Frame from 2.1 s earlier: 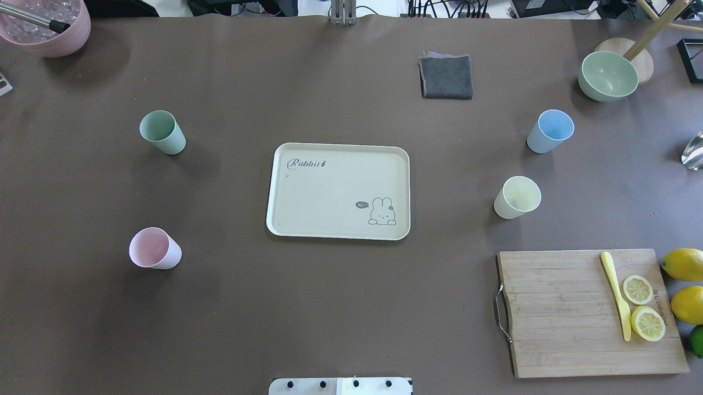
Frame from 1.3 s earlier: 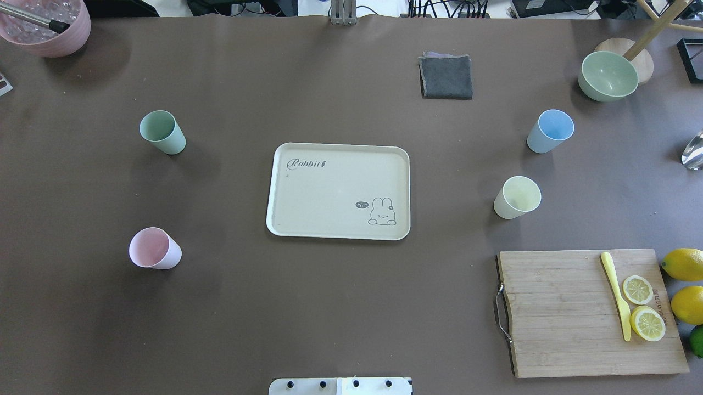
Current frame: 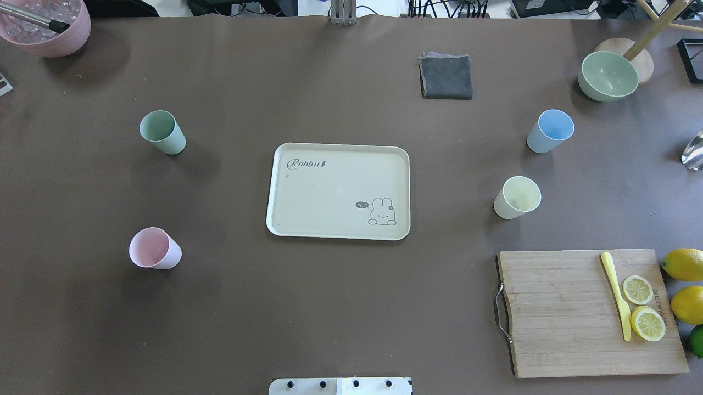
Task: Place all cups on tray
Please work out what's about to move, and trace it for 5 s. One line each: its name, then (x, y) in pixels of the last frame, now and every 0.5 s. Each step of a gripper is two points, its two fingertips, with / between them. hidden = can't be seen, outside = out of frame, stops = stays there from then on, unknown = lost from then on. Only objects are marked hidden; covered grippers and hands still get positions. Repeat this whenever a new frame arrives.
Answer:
pale yellow cup: (517, 198) (517, 198) (517, 198) (517, 198) (517, 198) (510, 195) (470, 181) (443, 179) (422, 181) (402, 184) (392, 191)
pink cup: (155, 248) (155, 248) (155, 248) (155, 248) (155, 248) (155, 248) (155, 248) (155, 248) (155, 248) (159, 246) (197, 226)
robot's left gripper: outside outside outside (9, 154)/(54, 152) (58, 163)/(101, 158) (82, 179)/(125, 173) (116, 221)/(157, 218) (112, 242)/(153, 243) (114, 248)/(153, 249) (129, 242)/(152, 242) (182, 223)/(183, 223)
robot's right gripper: outside (683, 158)/outside (597, 161)/(633, 162) (541, 171)/(577, 174) (522, 192)/(552, 193) (521, 204)/(532, 204) (487, 185)/(489, 185) (455, 185)/(456, 185) (438, 186)/(440, 186) (415, 189)/(416, 189) (406, 196)/(407, 196)

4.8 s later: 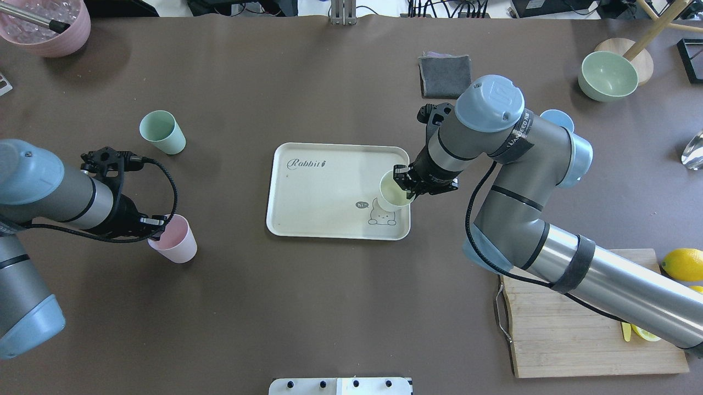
pink cup: (172, 238) (239, 205) (273, 188) (295, 177) (288, 179) stops
blue cup: (550, 131) (550, 131) (550, 131) (550, 131) (550, 131) (550, 131) (545, 130) (479, 126) (418, 135) (389, 151) (383, 160)
green cup: (163, 132) hidden hidden (163, 132) hidden (163, 132) (163, 132) (163, 132) (163, 132) (173, 129) (204, 123)
robot's left gripper: (158, 234)/(159, 234) (222, 202)/(223, 202) (265, 180)/(266, 180) (280, 173)/(281, 173) (257, 161)/(287, 158) (214, 128)/(255, 126) (184, 111)/(225, 111) (134, 108)/(174, 115) (121, 118)/(157, 126) (138, 125)/(157, 130) (191, 120)/(192, 120)
robot's right gripper: (408, 195)/(410, 195) (402, 196)/(404, 196) (403, 175)/(429, 180) (463, 125)/(502, 131) (530, 100)/(568, 102) (551, 121)/(588, 121) (549, 137)/(570, 137) (490, 129)/(492, 129) (421, 136)/(422, 137) (402, 158)/(403, 158) (389, 163)/(405, 166)

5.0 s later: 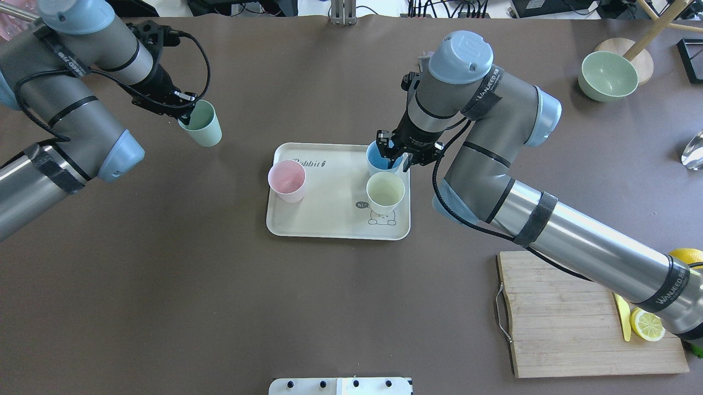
green cup: (200, 123) (258, 131) (304, 142) (319, 146) stops
robot's left gripper: (187, 121)/(188, 121) (244, 127)/(245, 127) (290, 143)/(291, 143) (303, 143)/(304, 143) (300, 148)/(316, 147) (256, 108)/(299, 105) (107, 79)/(155, 87) outside outside outside outside
robot's right gripper: (390, 164)/(403, 167) (407, 133)/(445, 144) (432, 129)/(470, 139) (439, 128)/(478, 138) (450, 119)/(488, 130) (509, 85)/(547, 97) (633, 76)/(672, 78) outside outside stops

